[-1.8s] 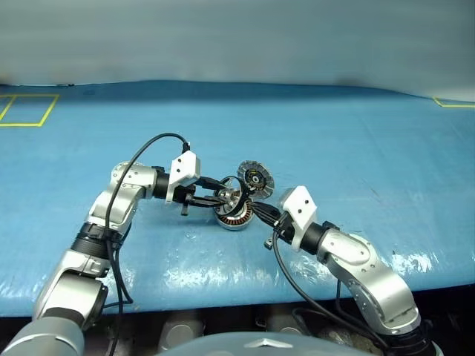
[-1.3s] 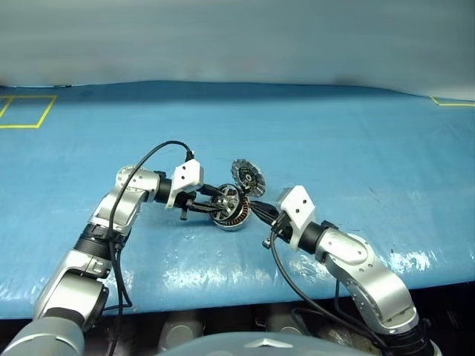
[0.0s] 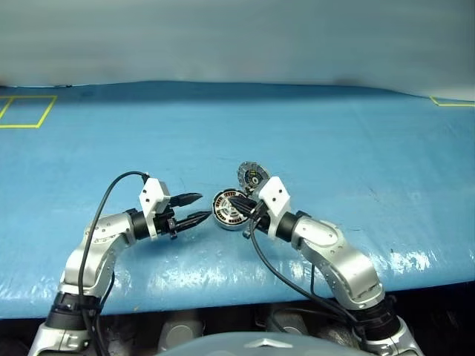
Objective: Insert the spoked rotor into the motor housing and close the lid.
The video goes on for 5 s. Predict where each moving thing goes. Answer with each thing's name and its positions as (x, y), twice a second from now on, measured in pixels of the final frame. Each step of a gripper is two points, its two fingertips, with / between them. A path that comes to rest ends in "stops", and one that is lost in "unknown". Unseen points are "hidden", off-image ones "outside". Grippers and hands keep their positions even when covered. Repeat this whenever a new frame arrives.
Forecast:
round silver motor lid: (255, 179) (253, 179) (249, 182) (238, 198) (232, 204) (232, 205) (232, 205) (231, 206) (228, 205) stops
left gripper: (203, 195)/(212, 212) (212, 197)/(222, 214) (217, 201)/(224, 222) (212, 199)/(220, 218) (210, 198)/(219, 217) (211, 199)/(220, 218) (210, 201)/(219, 221) (209, 203)/(217, 223) (208, 205)/(217, 224) (204, 208)/(213, 226) (203, 205)/(213, 221)
right gripper: (228, 199)/(231, 197) (281, 128)/(284, 127) (249, 166)/(252, 163) (232, 193)/(235, 191) (223, 206)/(226, 203) (227, 200)/(238, 188) (226, 207)/(243, 184) (222, 215)/(238, 191) (219, 212)/(234, 191) (216, 209)/(231, 190) (215, 209)/(230, 190)

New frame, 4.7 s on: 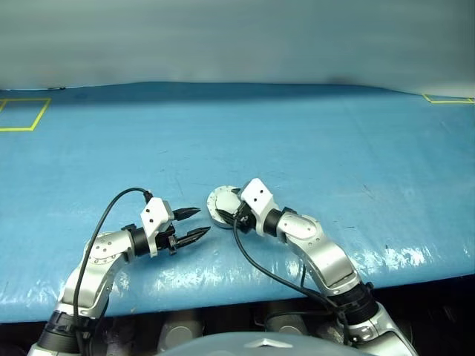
round silver motor lid: (226, 205) (226, 205) (226, 205) (228, 206) (229, 207) (232, 207) (231, 206) (229, 205) (224, 205) (222, 195) (215, 177)
round silver motor housing: (226, 208) (226, 208) (227, 208) (229, 209) (230, 210) (232, 210) (231, 209) (229, 208) (225, 208) (222, 199) (215, 180)
left gripper: (201, 209)/(211, 227) (205, 202)/(214, 217) (211, 202)/(213, 203) (212, 202)/(215, 204) (214, 203)/(216, 205) (216, 203)/(217, 205) (215, 204)/(217, 206) (213, 205)/(216, 207) (208, 204)/(210, 206) (189, 201)/(195, 205) (173, 197)/(189, 204)
right gripper: (216, 209)/(231, 190) (215, 209)/(230, 190) (215, 211)/(230, 191) (223, 204)/(241, 188) (230, 198)/(251, 184) (237, 210)/(255, 205) (238, 210)/(243, 219) (241, 204)/(243, 213) (238, 201)/(240, 212) (236, 192)/(239, 203) (230, 174)/(233, 185)

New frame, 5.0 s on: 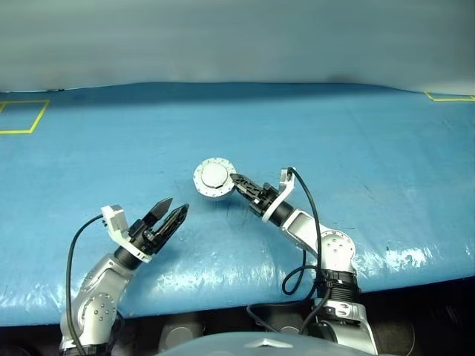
round silver motor lid: (215, 177) (204, 168) (194, 182) (197, 184) (200, 186) (201, 187) (160, 174) (136, 176) (131, 178) stops
round silver motor housing: (215, 180) (205, 171) (194, 183) (197, 186) (200, 188) (202, 188) (161, 176) (138, 180) (132, 183) stops
left gripper: (173, 197)/(189, 204) (189, 196)/(194, 191) (201, 194)/(208, 185) (200, 192)/(206, 183) (199, 190)/(205, 181) (197, 185)/(202, 176) (158, 173)/(158, 162) (124, 179)/(122, 169) (106, 174)/(115, 167) (129, 169)/(157, 165) (143, 190)/(173, 186)
right gripper: (230, 174)/(233, 185) (222, 165)/(226, 176) (211, 177)/(217, 187) (212, 179)/(218, 188) (214, 181)/(219, 190) (213, 181)/(219, 189) (214, 176)/(220, 186) (213, 177)/(220, 187) (223, 173)/(235, 179) (253, 175)/(275, 175) (271, 191)/(299, 193)

